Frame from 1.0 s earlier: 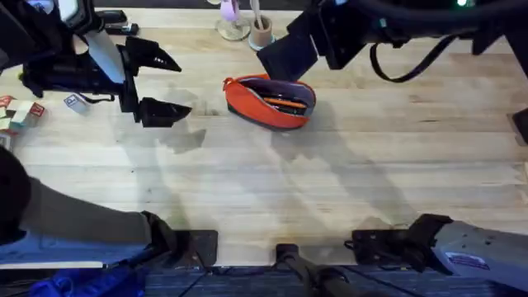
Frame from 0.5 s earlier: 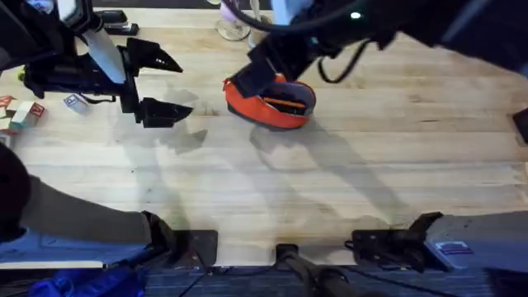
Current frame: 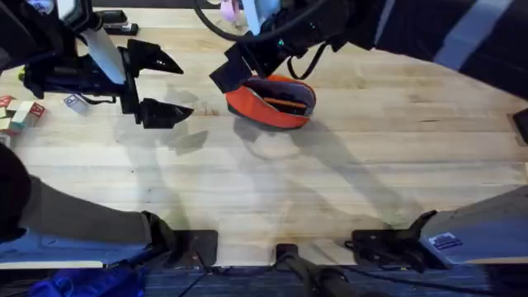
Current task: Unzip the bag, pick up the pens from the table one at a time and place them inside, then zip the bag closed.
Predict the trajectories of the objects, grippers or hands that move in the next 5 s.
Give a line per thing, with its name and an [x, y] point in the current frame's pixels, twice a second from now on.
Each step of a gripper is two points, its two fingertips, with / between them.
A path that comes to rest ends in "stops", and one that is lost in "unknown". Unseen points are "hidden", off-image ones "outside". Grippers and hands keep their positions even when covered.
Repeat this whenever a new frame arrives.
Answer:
robot's left gripper: [183, 72]/[193, 106] [183, 72]/[193, 106] [183, 72]/[193, 106] [183, 72]/[193, 106] [183, 72]/[193, 106] [183, 72]/[193, 106] [183, 72]/[193, 106] [185, 71]/[195, 105] [213, 78]/[218, 109] [232, 74]/[236, 106] [236, 80]/[238, 99]
robot's right gripper: [221, 76]/[250, 50] [217, 82]/[245, 58] [214, 87]/[240, 65] [218, 85]/[236, 69] [225, 81]/[230, 76] [225, 75]/[225, 75] stops

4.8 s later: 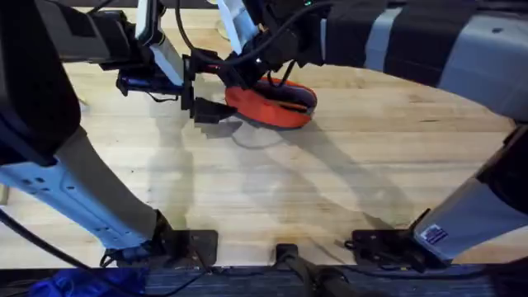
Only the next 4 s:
robot's left gripper: [235, 76]/[238, 106] [237, 89]/[237, 89] [239, 86]/[239, 86] [242, 87]/[242, 88] [241, 90]/[241, 90] [240, 90]/[240, 90] [238, 91]/[238, 91] [238, 91]/[238, 91] [236, 72]/[239, 103]
robot's right gripper: [226, 74]/[226, 74] [227, 76]/[227, 76] [249, 73]/[249, 73] [281, 79]/[281, 79] [322, 76]/[323, 76] [341, 85]/[341, 85] [354, 102]/[354, 102] [330, 103]/[365, 77] [328, 97]/[365, 71]

